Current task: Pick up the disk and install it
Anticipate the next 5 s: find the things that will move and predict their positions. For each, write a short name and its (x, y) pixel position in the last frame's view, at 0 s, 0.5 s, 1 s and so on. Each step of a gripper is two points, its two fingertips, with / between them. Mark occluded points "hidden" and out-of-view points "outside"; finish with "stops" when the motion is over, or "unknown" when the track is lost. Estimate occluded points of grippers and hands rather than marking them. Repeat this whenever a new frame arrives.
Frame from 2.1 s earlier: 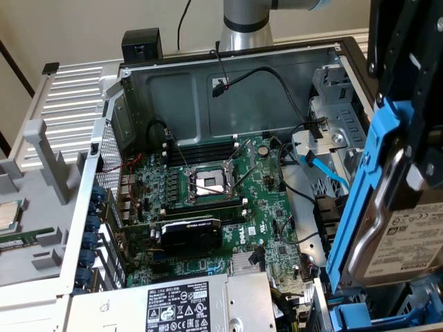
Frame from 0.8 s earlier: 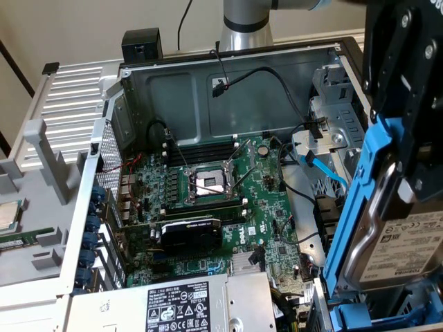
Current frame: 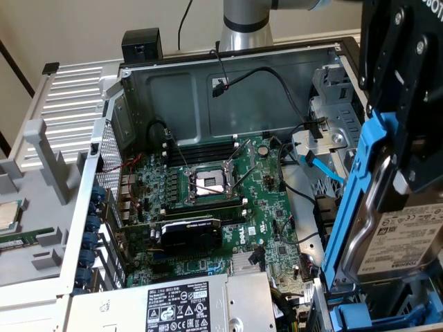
hard disk in blue caddy: (388, 207) (388, 211) (387, 214) (387, 215) (385, 216) stops
black robot gripper: (381, 191)/(390, 211) (381, 196)/(389, 216) (380, 199)/(388, 219) (379, 201)/(387, 221) (377, 202)/(386, 222) (377, 202)/(385, 222) (377, 203)/(385, 223) (377, 203)/(385, 223) (377, 204)/(385, 224) stops

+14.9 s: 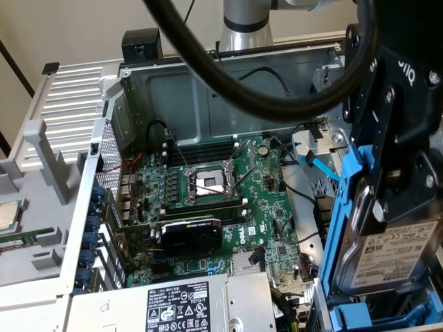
hard disk in blue caddy: (377, 228) (375, 253) (373, 279) (372, 289) stops
black robot gripper: (364, 214)/(372, 234) (360, 203)/(373, 238) (355, 192)/(374, 241) (358, 187)/(379, 242) (366, 186)/(388, 241) (374, 184)/(396, 239) (384, 182)/(405, 237) (395, 180)/(415, 234) (405, 177)/(425, 230) (416, 175)/(435, 227) (424, 173)/(442, 225)

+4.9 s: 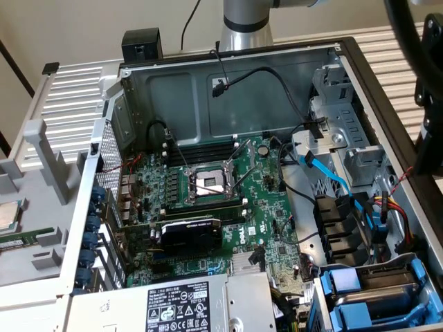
black robot gripper: (425, 173)/(442, 225) (421, 173)/(439, 225) (416, 174)/(435, 226) (412, 174)/(431, 227) (408, 175)/(427, 227) (403, 174)/(423, 232) (398, 176)/(416, 236) (392, 180)/(407, 239) (383, 181)/(395, 238) (378, 181)/(391, 237) (376, 186)/(387, 232)

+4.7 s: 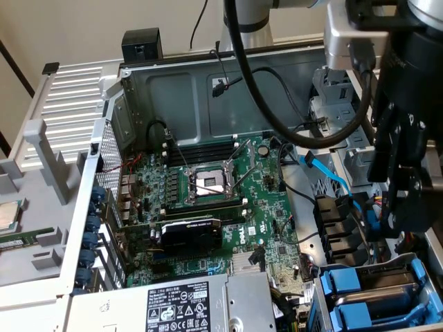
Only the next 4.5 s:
power cable with black connector: (393, 214) (393, 214) (392, 215) (388, 215) (384, 213) (381, 213) (382, 212) (384, 212) (386, 212) (389, 213)
black robot gripper: (377, 181)/(390, 237) (375, 189)/(386, 228) (374, 199)/(382, 219) (371, 199)/(377, 216) (366, 197)/(372, 214) (362, 195)/(368, 213) (363, 195)/(369, 213) (366, 195)/(371, 213) (368, 196)/(374, 214) (370, 198)/(376, 217)

